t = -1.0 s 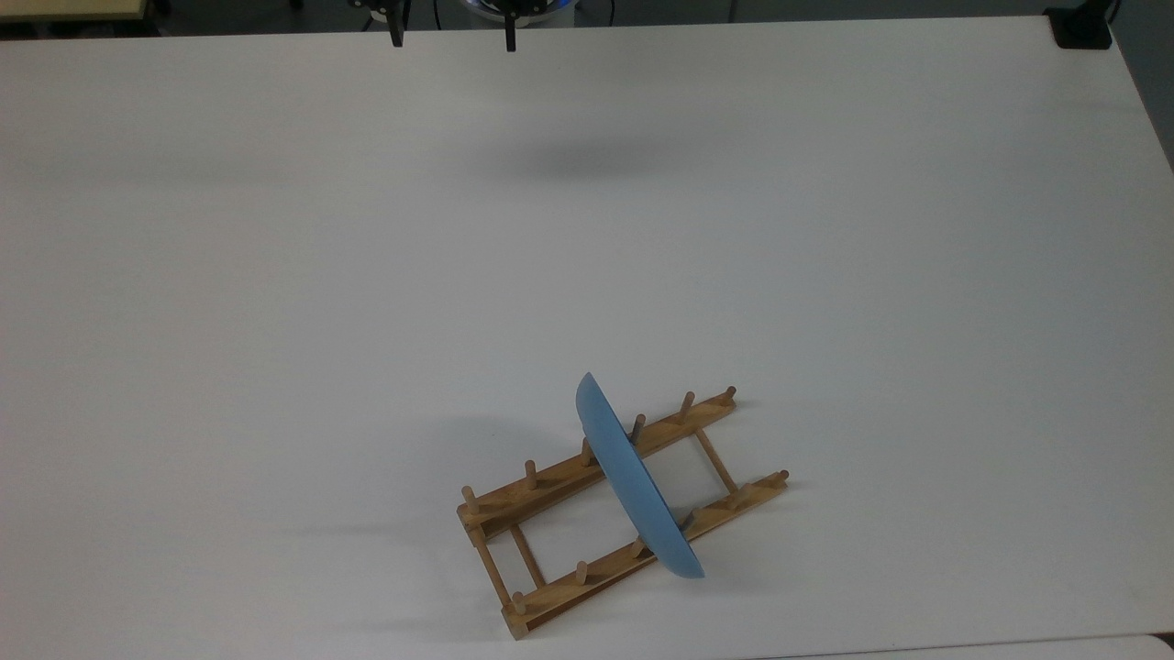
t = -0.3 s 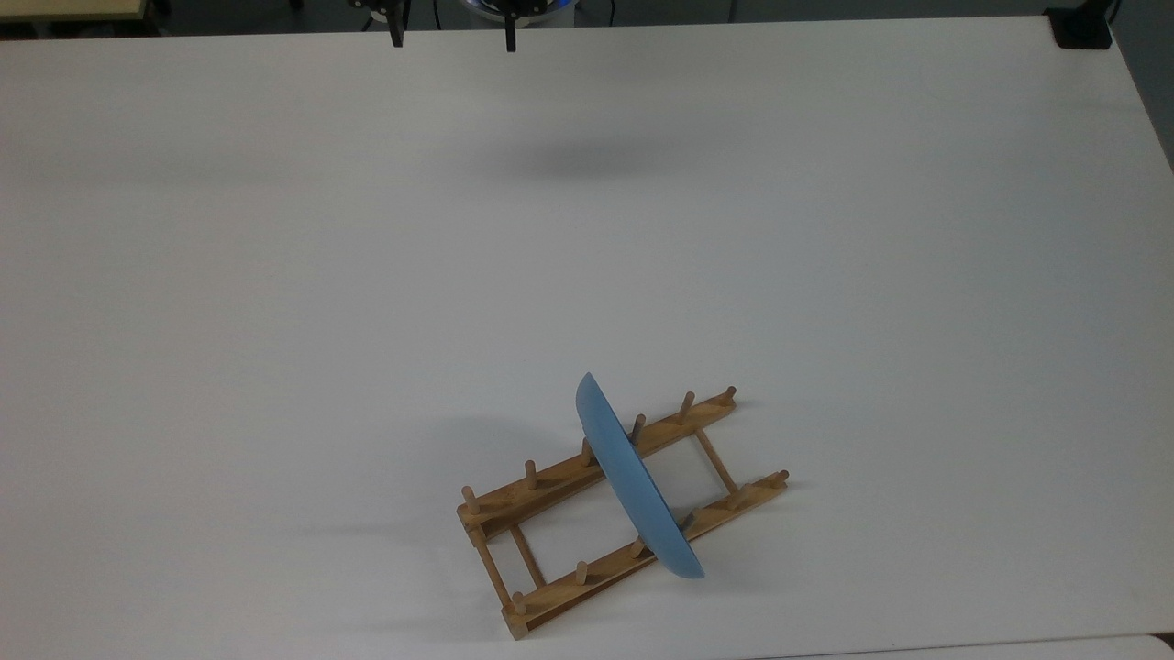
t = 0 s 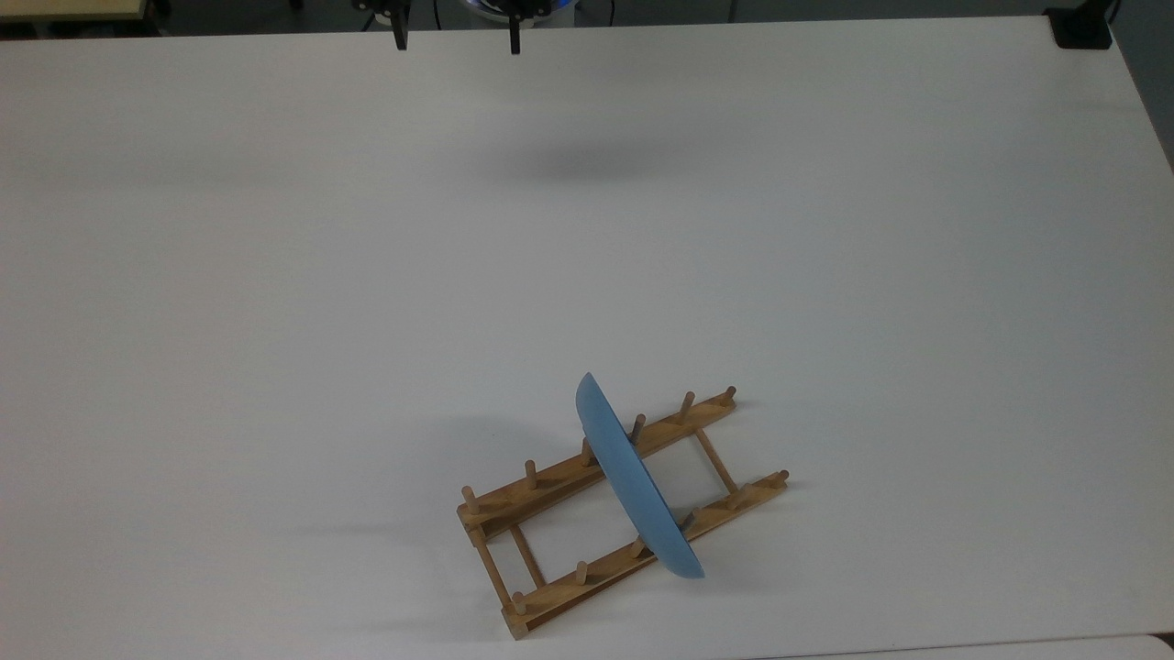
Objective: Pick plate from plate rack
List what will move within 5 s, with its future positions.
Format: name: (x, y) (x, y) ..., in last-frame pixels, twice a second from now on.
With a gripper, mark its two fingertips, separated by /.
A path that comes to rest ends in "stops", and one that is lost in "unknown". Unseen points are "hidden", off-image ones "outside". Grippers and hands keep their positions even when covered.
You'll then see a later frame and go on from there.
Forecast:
blue plate: (638, 477) (638, 477) (638, 477) (638, 477) (638, 477) (638, 476) (636, 474) (638, 455) (645, 387) (628, 278) (581, 165)
gripper: (409, 45)/(512, 49) (461, 149)/(569, 147) (481, 284)/(583, 298) (537, 327)/(618, 353) (554, 352)/(610, 375) (551, 370)/(604, 394) (571, 382)/(585, 389) (573, 379)/(579, 382) (532, 304)/(538, 307) (515, 254)/(520, 254) (499, 198)/(502, 196)

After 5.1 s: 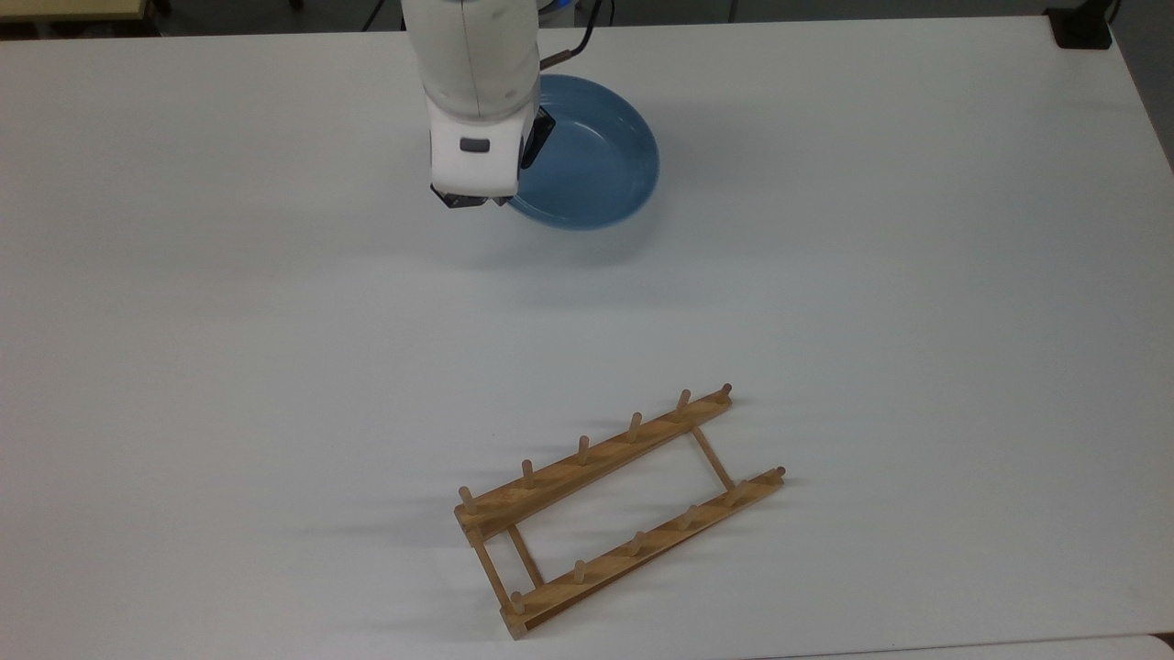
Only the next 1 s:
gripper: (499, 197)/(502, 194) (523, 197)/(525, 195) (514, 237)/(527, 220)

